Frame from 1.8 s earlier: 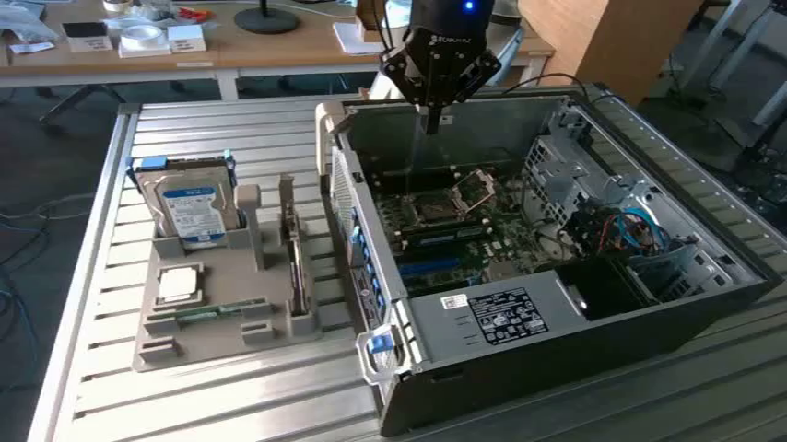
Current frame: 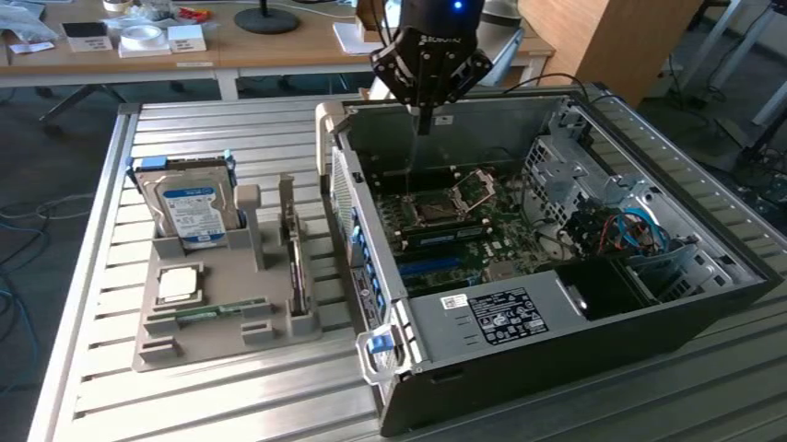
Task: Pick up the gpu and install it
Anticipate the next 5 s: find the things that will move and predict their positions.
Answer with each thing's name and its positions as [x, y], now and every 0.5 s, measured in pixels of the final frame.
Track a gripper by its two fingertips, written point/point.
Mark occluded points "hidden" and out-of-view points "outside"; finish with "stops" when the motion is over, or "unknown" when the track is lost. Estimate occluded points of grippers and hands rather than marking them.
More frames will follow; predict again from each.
gripper: [420, 131]/[419, 131] [413, 131]/[412, 131] [407, 132]/[406, 132] [400, 132]/[400, 132] [394, 133]/[394, 133] [388, 133]/[388, 133] [383, 133]/[382, 133] [377, 134]/[377, 134] [371, 134]/[371, 134] [365, 135]/[365, 135] [359, 135]/[359, 135]

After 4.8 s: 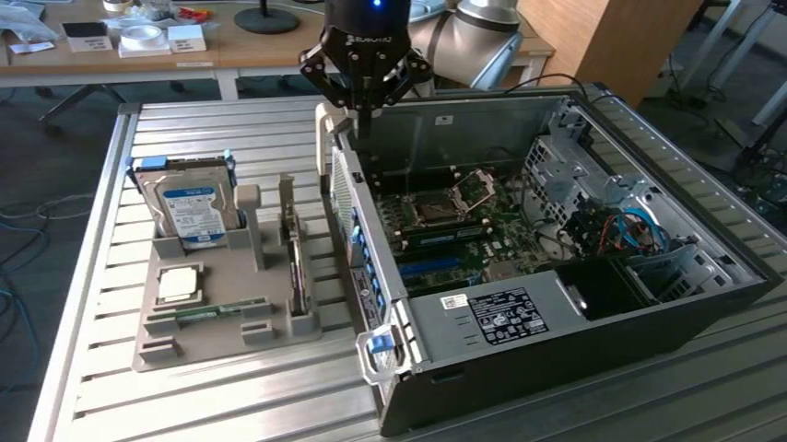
gripper: [362, 135]/[361, 135] [356, 135]/[355, 135] [350, 135]/[350, 136] [344, 136]/[344, 136] [336, 136]/[335, 136] [327, 137]/[326, 137] [318, 137]/[317, 137] [308, 138]/[308, 138] [298, 138]/[298, 138] [289, 139]/[288, 139] [286, 139]/[286, 139]

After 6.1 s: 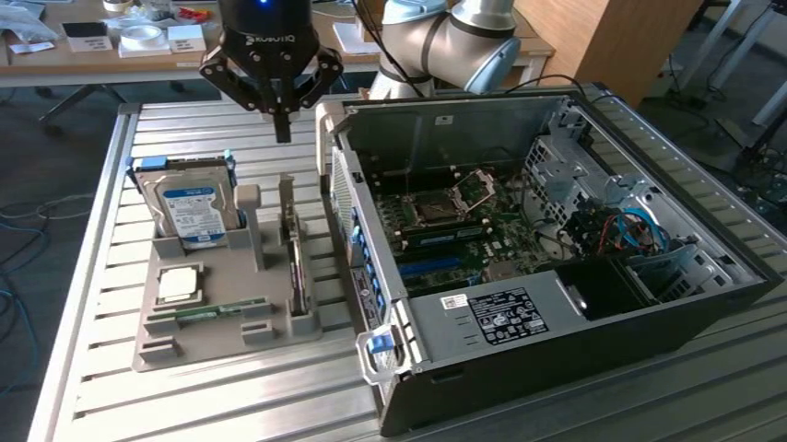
gripper: [284, 140]/[283, 140] [284, 141]/[284, 141] [284, 143]/[284, 143] [285, 145]/[284, 145] [285, 148]/[285, 148] [286, 151]/[285, 151] [287, 156]/[286, 156] [287, 160]/[287, 160] [287, 160]/[287, 160] stops

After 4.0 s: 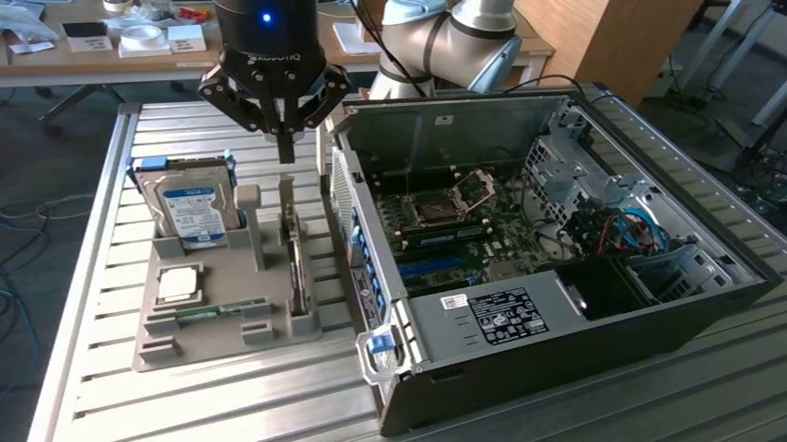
gripper: [287, 160]/[287, 160] [288, 161]/[287, 161] [289, 166]/[288, 166] [287, 167]/[287, 167] [283, 169]/[282, 169] [280, 170]/[280, 170] [280, 170]/[279, 170] [280, 170]/[279, 170] [280, 170]/[279, 170] [284, 169]/[276, 170] [296, 168]/[263, 170]

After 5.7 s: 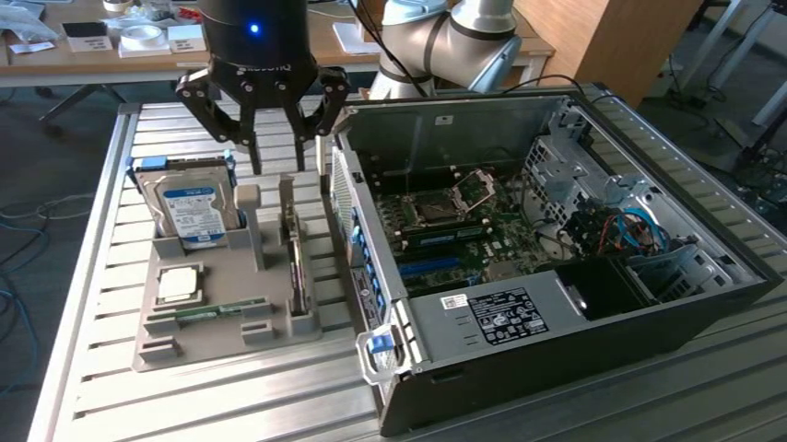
gripper: [299, 168]/[260, 171] [299, 174]/[261, 177] [300, 180]/[262, 183] [300, 186]/[263, 189] [301, 190]/[264, 193] stops

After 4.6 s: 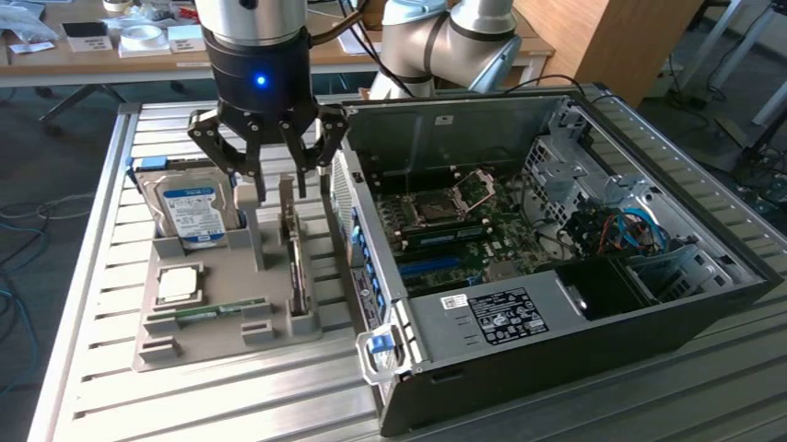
gripper: [301, 194]/[264, 197] [301, 194]/[264, 197] [301, 196]/[265, 200] [301, 199]/[265, 202] [301, 200]/[265, 203] [302, 201]/[266, 204] [302, 204]/[266, 207] [302, 207]/[267, 210] [302, 210]/[267, 214] stops

